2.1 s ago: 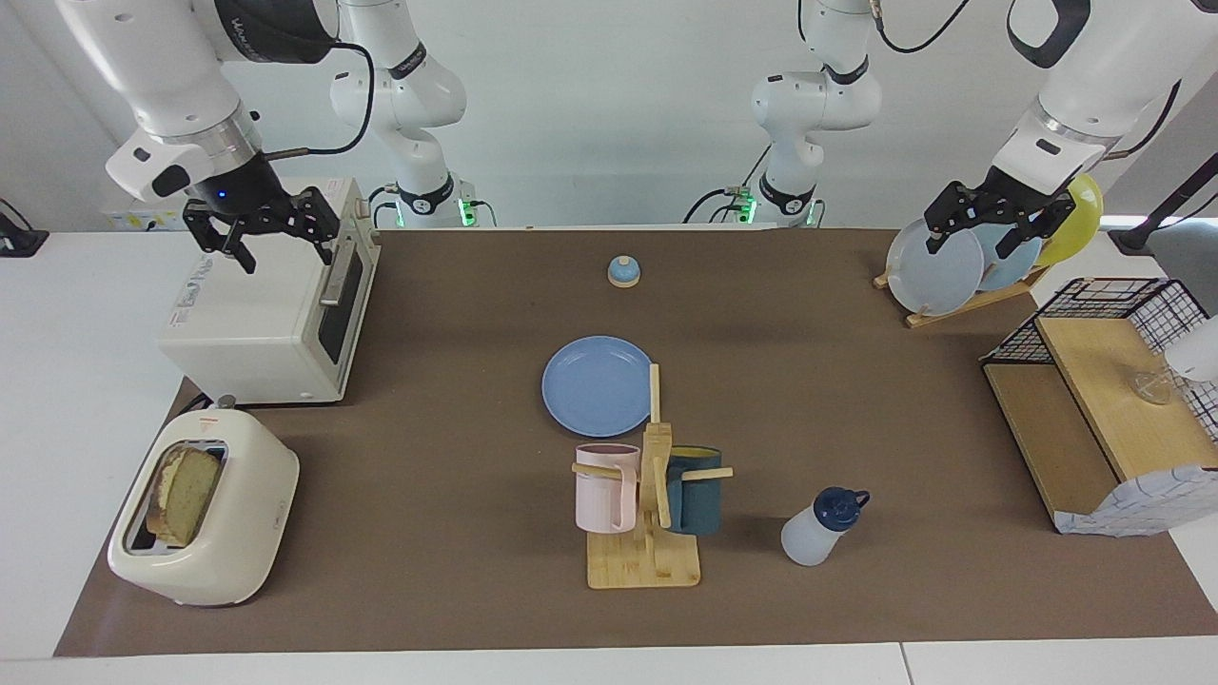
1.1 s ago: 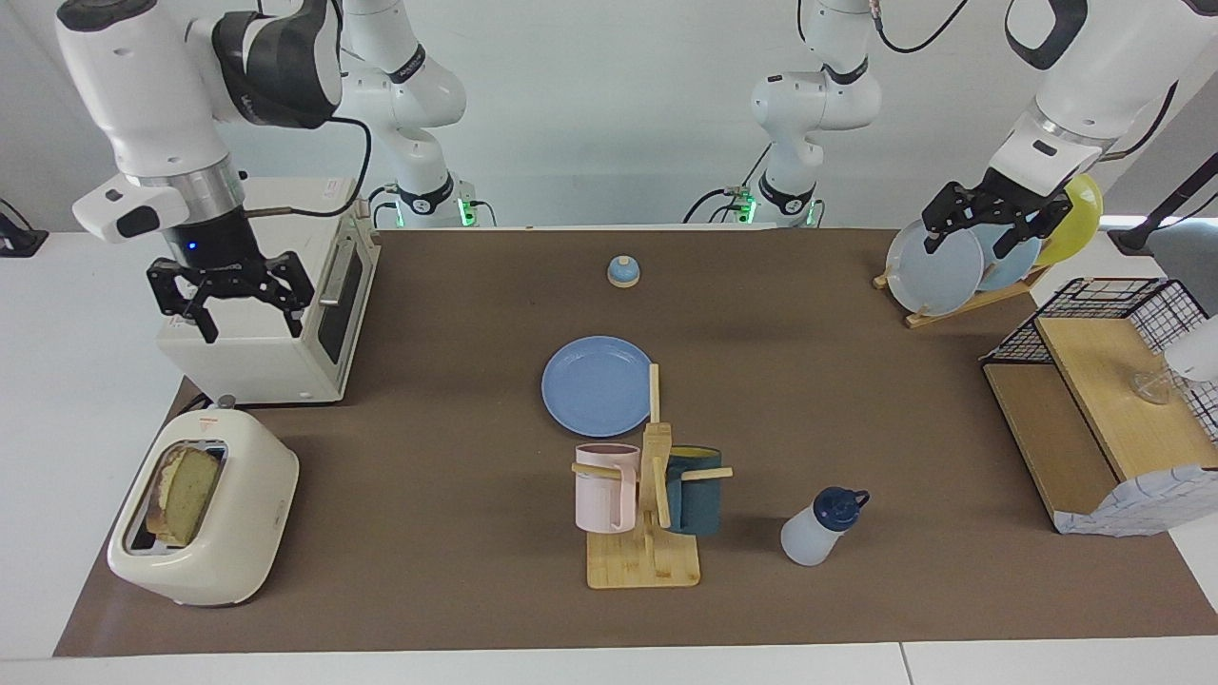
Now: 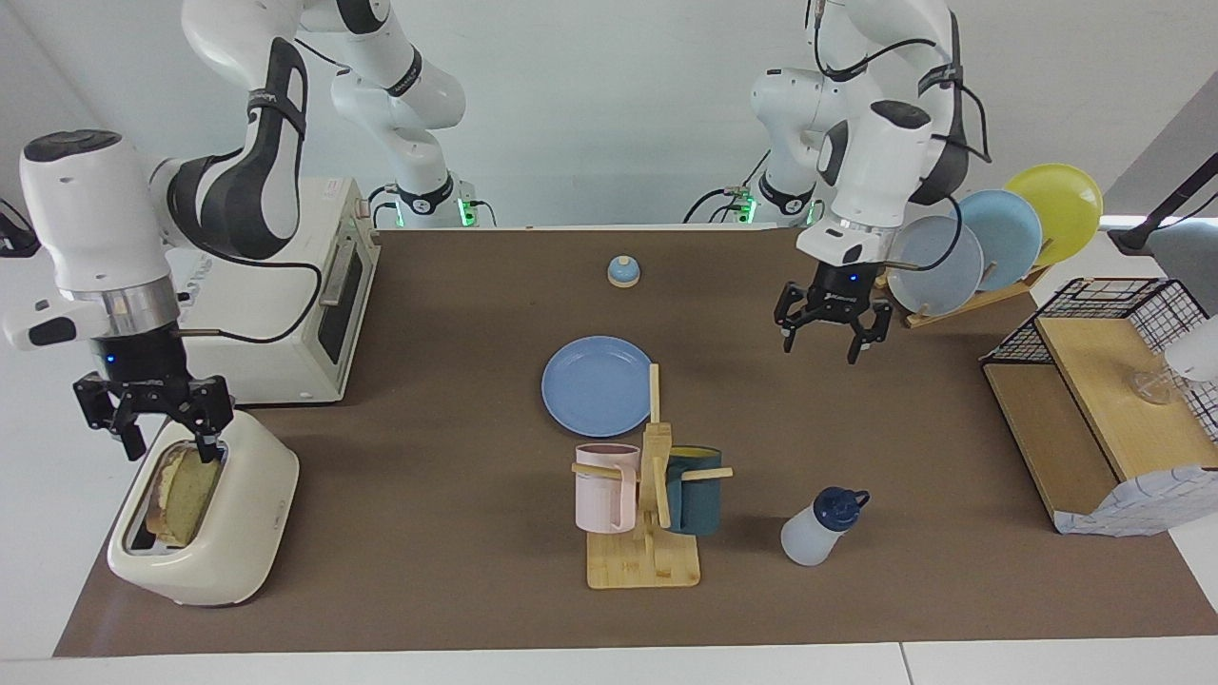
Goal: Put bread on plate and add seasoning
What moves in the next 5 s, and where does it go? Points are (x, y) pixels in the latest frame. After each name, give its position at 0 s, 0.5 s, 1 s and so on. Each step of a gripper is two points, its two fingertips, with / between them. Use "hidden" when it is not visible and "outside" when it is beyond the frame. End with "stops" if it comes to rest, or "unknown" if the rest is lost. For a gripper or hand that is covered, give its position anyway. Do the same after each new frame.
slice of bread: (185, 500) (183, 499) (185, 440) (316, 379) (436, 365) (531, 367) (626, 369) (613, 375) (592, 385) (581, 391) (582, 390)
seasoning bottle with blue cap: (820, 527) (820, 527) (820, 527) (820, 527) (820, 528) (819, 531) (818, 533) (818, 531) (842, 521) (841, 456) (819, 360)
robot's left gripper: (790, 352)/(849, 361) (745, 398)/(799, 409) (751, 435)/(805, 441) (753, 481)/(810, 478) (777, 509)/(836, 504) (777, 529)/(834, 523) (793, 554)/(851, 546) (791, 556)/(836, 551) (823, 552)/(859, 548) (829, 478)/(866, 486) (810, 368)/(830, 391)
robot's right gripper: (141, 459)/(209, 461) (166, 480)/(198, 479) (159, 439)/(167, 438) (266, 331)/(273, 329) (496, 322)/(501, 321) (605, 341)/(610, 340) (621, 351)/(625, 350) (602, 357)/(606, 357) (566, 367)/(586, 364) (546, 365)/(600, 356) (568, 328)/(625, 316)

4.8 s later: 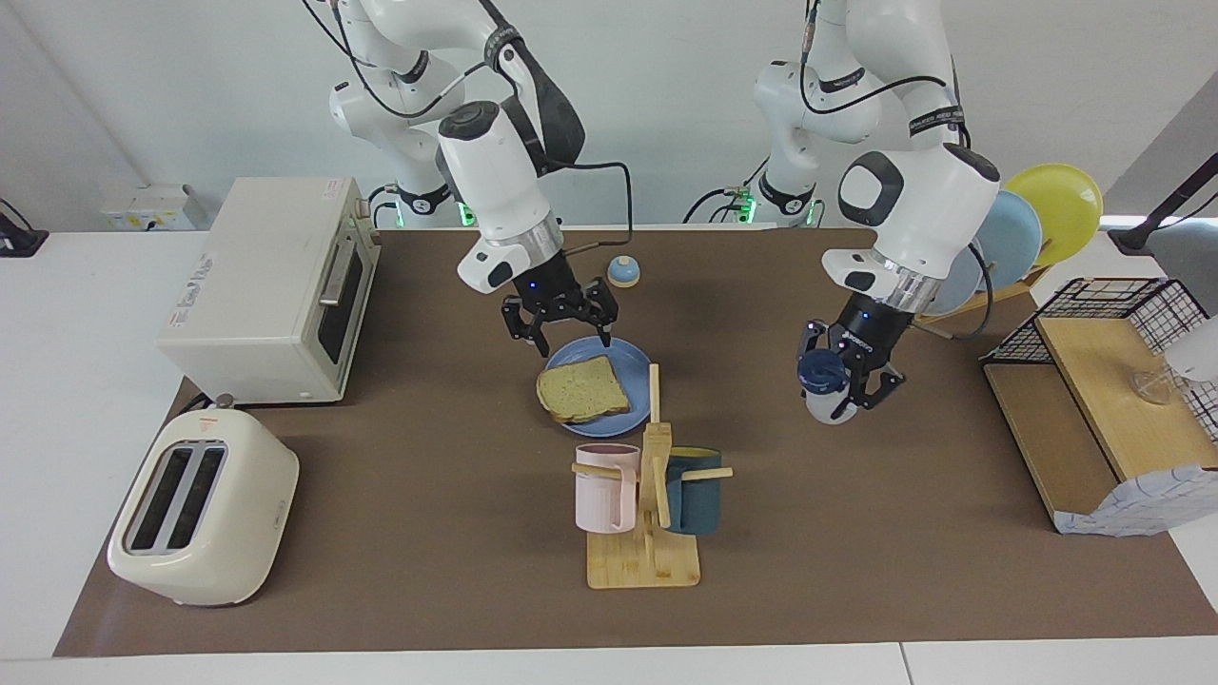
seasoning bottle with blue cap: (826, 384) (805, 315) (767, 282) (752, 273) stops
robot's left gripper: (810, 400)/(839, 420) (804, 320)/(815, 345) (764, 284)/(769, 310) (751, 277)/(756, 303) stops
robot's right gripper: (550, 355)/(607, 345) (596, 293)/(651, 280) (674, 252)/(709, 241) (698, 235)/(725, 225) (707, 244)/(728, 237) (707, 246)/(727, 239) (704, 250)/(723, 243) (704, 250)/(723, 244) (714, 242)/(730, 237) (714, 247)/(732, 240) (717, 248)/(724, 245)

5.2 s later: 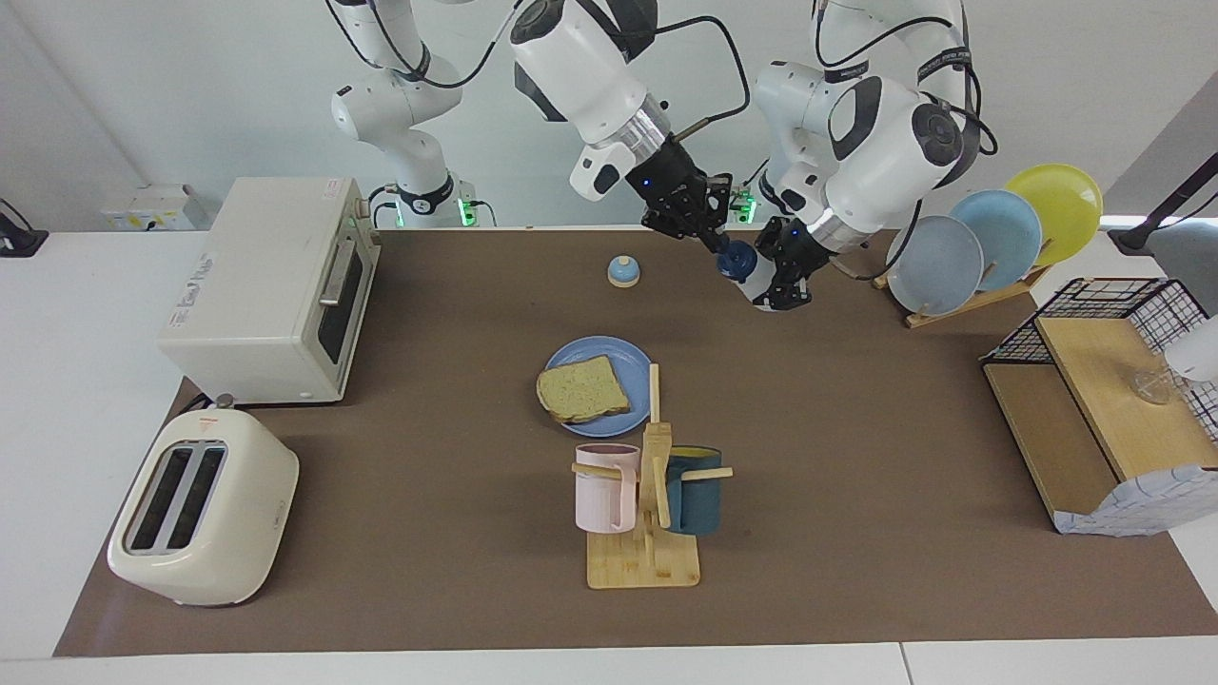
seasoning bottle with blue cap: (756, 276) (755, 276) (752, 275) (770, 307) (786, 353) (809, 413) (822, 459) (820, 496) (831, 510) stops
robot's left gripper: (752, 278)/(759, 304) (751, 278)/(758, 304) (750, 278)/(757, 304) (759, 311)/(776, 335) (762, 358)/(790, 375) (785, 428)/(817, 437) (797, 485)/(832, 490) (796, 523)/(829, 527) (815, 534)/(849, 538) (802, 533)/(831, 537) (793, 525)/(833, 531)
robot's right gripper: (719, 249)/(726, 247) (721, 259)/(724, 259) (696, 274)/(721, 268) (549, 326)/(600, 322) (382, 259)/(445, 257) (316, 272)/(383, 269) (313, 277)/(380, 273) (286, 274)/(353, 270) (272, 260)/(340, 256) (279, 254)/(348, 250) (280, 254)/(349, 251)

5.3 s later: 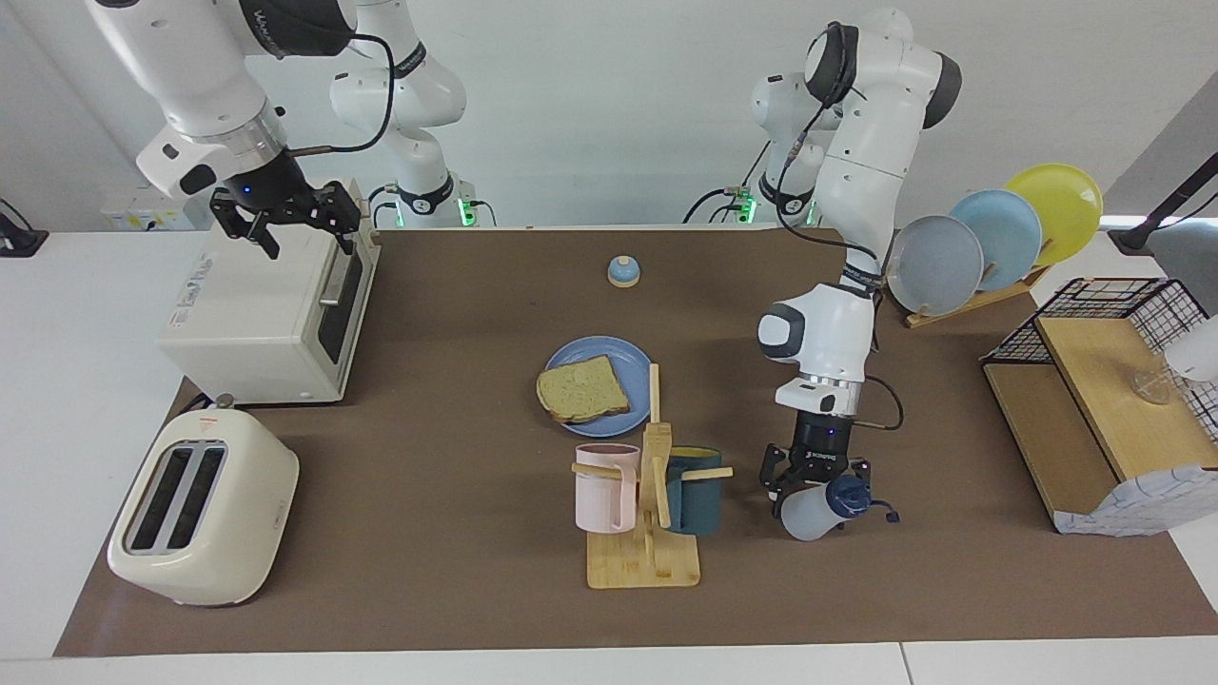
robot's left gripper: (783, 518)/(841, 527) (780, 515)/(838, 524) (790, 501)/(849, 509) (758, 413)/(816, 431) (734, 324)/(789, 345) (816, 249)/(879, 263) (900, 232)/(964, 245) (911, 236)/(977, 241) (937, 252)/(1001, 253) (911, 253)/(974, 255) (930, 233)/(997, 234)

